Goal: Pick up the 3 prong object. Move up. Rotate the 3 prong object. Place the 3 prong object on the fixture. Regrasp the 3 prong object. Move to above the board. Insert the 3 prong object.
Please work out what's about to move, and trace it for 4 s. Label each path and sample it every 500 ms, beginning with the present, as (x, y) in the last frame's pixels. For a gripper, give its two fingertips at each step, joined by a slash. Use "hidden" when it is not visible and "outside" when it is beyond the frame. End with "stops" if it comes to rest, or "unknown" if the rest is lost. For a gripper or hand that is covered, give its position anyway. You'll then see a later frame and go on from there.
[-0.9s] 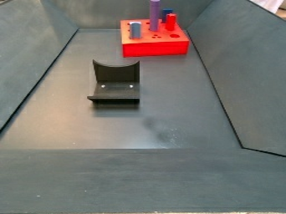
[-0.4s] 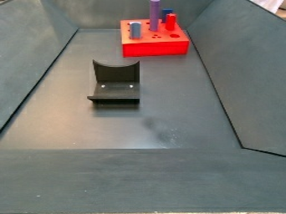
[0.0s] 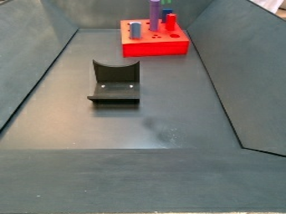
green three-prong peg: (166, 1) (160, 5) (157, 9) (157, 13) (156, 15) (156, 17) (157, 18) (156, 19) (157, 23)
gripper: outside outside outside outside outside (150, 1)/outside (150, 3)/outside (149, 10)/(155, 6) (151, 19)/(156, 15)

